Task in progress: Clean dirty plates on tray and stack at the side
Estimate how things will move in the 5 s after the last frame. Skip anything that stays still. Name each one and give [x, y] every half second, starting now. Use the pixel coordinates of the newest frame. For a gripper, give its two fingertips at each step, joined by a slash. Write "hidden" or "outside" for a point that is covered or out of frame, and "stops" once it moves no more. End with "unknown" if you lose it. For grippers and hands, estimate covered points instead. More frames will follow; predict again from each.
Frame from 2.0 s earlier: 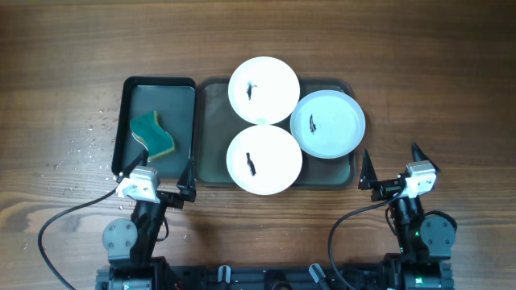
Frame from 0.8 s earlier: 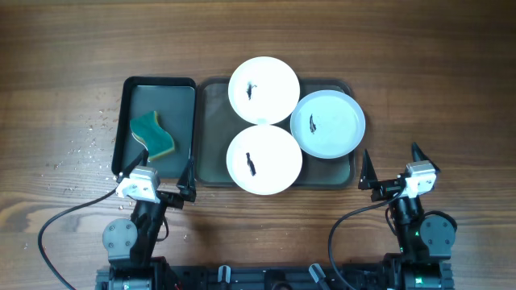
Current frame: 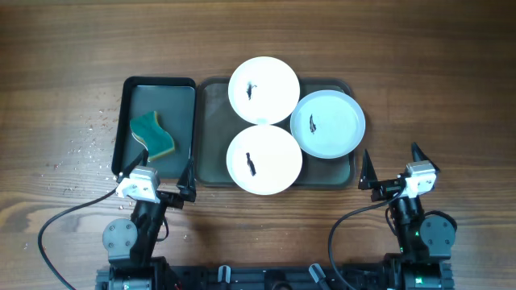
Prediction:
white plate with thick smear: [264, 160] [264, 160] [264, 160] [264, 160] [264, 160] [264, 160] [264, 160] [264, 161] [261, 166] stops
robot's left gripper: [148, 151]/[190, 158] [148, 151]/[190, 158] [148, 151]/[190, 158] [122, 127]/[170, 129] [154, 124]/[181, 118] [153, 128]/[171, 120] [149, 130]/[170, 121] stops
robot's right gripper: [367, 151]/[412, 144] [367, 150]/[408, 145] [368, 148]/[404, 147] [367, 125]/[409, 119] [344, 104]/[364, 106] [304, 142]/[319, 139] [295, 147]/[302, 145] [298, 153]/[302, 152] [293, 159]/[295, 159] [286, 155]/[296, 153] [287, 158]/[292, 157]

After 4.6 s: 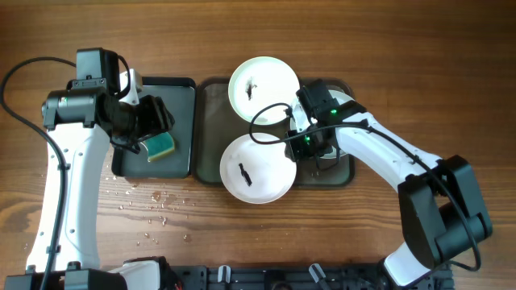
green and yellow sponge: [152, 135] [152, 135] [152, 135] [152, 135] [152, 135] [152, 135] [152, 135] [153, 136] [154, 137] [158, 132] [162, 125]
white plate with thick smear: [258, 168] [258, 168] [257, 168] [261, 162] [264, 156] stops
robot's left gripper: [147, 131]/[172, 121] [147, 131]/[172, 121] [147, 131]/[172, 121] [147, 132]/[173, 121] [140, 133]/[163, 120] [142, 141]/[166, 126] [142, 144]/[166, 130] [147, 145]/[165, 134] [157, 142]/[157, 142] [156, 121]/[157, 121] [164, 122]/[164, 122]
robot's right gripper: [286, 155]/[296, 153] [287, 159]/[292, 158] [291, 156]/[291, 156] [299, 148]/[299, 148] stops

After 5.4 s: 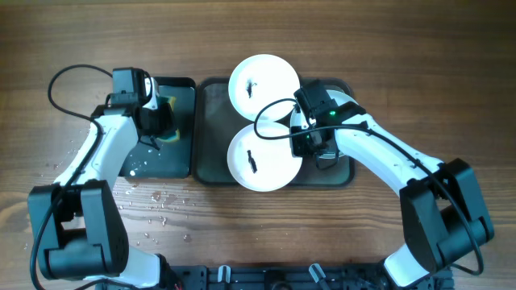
green and yellow sponge: [166, 120] [168, 123] [169, 124] [168, 122] [167, 119] [155, 115] [155, 117] [155, 113] [153, 113] [159, 106] [203, 108]
white plate with thick smear: [264, 156] [264, 156] [264, 156] [264, 156] [264, 155] [263, 155] [262, 152] [258, 146] [254, 143] stops
white plate with forked smear: [264, 89] [264, 89] [264, 89] [264, 88] [264, 88] [264, 87] [264, 84] [264, 79] stops
robot's left gripper: [167, 124]/[167, 124] [169, 128]/[169, 128] [169, 128]/[169, 128] [171, 134]/[171, 134] [167, 121]/[167, 121] [153, 120]/[154, 120] [153, 121]/[153, 121] [152, 113]/[152, 113] [153, 118]/[153, 118] [146, 103]/[146, 103] [205, 111]/[205, 111]
robot's right gripper: [300, 148]/[300, 148] [300, 148]/[300, 148] [300, 148]/[300, 148] [299, 148]/[300, 148] [299, 147]/[299, 147] [298, 146]/[298, 146] [298, 148]/[298, 148] [292, 142]/[293, 142] [291, 143]/[291, 143] stops

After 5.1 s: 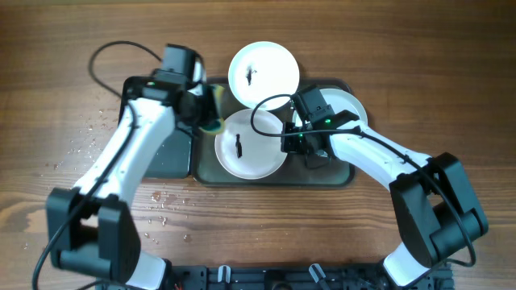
green and yellow sponge: [211, 110] [232, 130] [238, 139] [239, 141] [246, 137] [255, 132] [249, 132] [242, 133] [239, 128] [238, 118] [234, 112]
robot's left gripper: [213, 114]/[213, 114] [240, 137]/[240, 137] [241, 145]/[241, 145] [241, 146]/[241, 146] [257, 142]/[257, 142] [255, 131]/[255, 131] [236, 142]/[236, 142] [237, 146]/[238, 146] [241, 130]/[241, 130] [240, 104]/[241, 104] [236, 116]/[236, 116]

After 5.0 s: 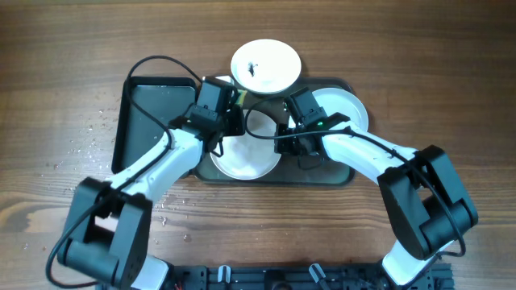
green and yellow sponge: [234, 111] [254, 128] [235, 131] [235, 146] [247, 135] [216, 132] [154, 134] [146, 127] [153, 125] stops
robot's left gripper: [236, 116]/[236, 116] [257, 134]/[257, 134] [237, 137]/[237, 137] [237, 151]/[237, 151] [260, 146]/[260, 146] [206, 113]/[206, 113] [137, 134]/[137, 134] [143, 132]/[143, 132] [155, 132]/[156, 132] stops
robot's right gripper: [279, 145]/[279, 145] [279, 145]/[279, 145] [279, 145]/[279, 145] [278, 144]/[278, 144] [280, 143]/[280, 143] [278, 144]/[278, 144] [272, 145]/[282, 145] [221, 154]/[231, 146] [198, 171]/[203, 160] [202, 179]/[205, 171] [205, 180]/[206, 177]

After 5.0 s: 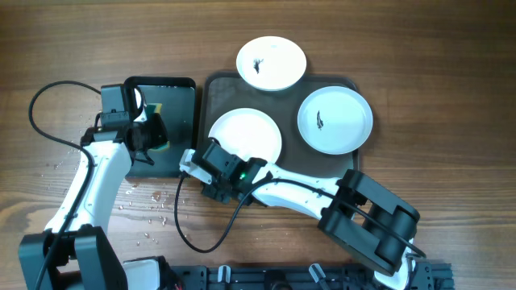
green and yellow sponge: [156, 126] [156, 126] [156, 126] [152, 126] [139, 122] hidden hidden hidden hidden hidden hidden
white plate with thick smear: [245, 143] [244, 148] [244, 150] [243, 151] [243, 151] [242, 151] [235, 140] [221, 115] [207, 89] [175, 69] [148, 52]
robot's left gripper: [155, 132]/[156, 131] [155, 132]/[156, 131] [155, 132]/[156, 131] [152, 132]/[152, 132] [129, 129]/[129, 129] [127, 132]/[127, 132] stops
robot's right gripper: [205, 180]/[206, 177] [204, 187]/[206, 184] [202, 194]/[205, 185] [247, 130]/[261, 122] [265, 142]/[278, 138] [266, 142]/[280, 139] [269, 138]/[269, 138] [260, 120]/[260, 120] [247, 86]/[247, 86] [210, 73]/[211, 73] [169, 46]/[169, 46]

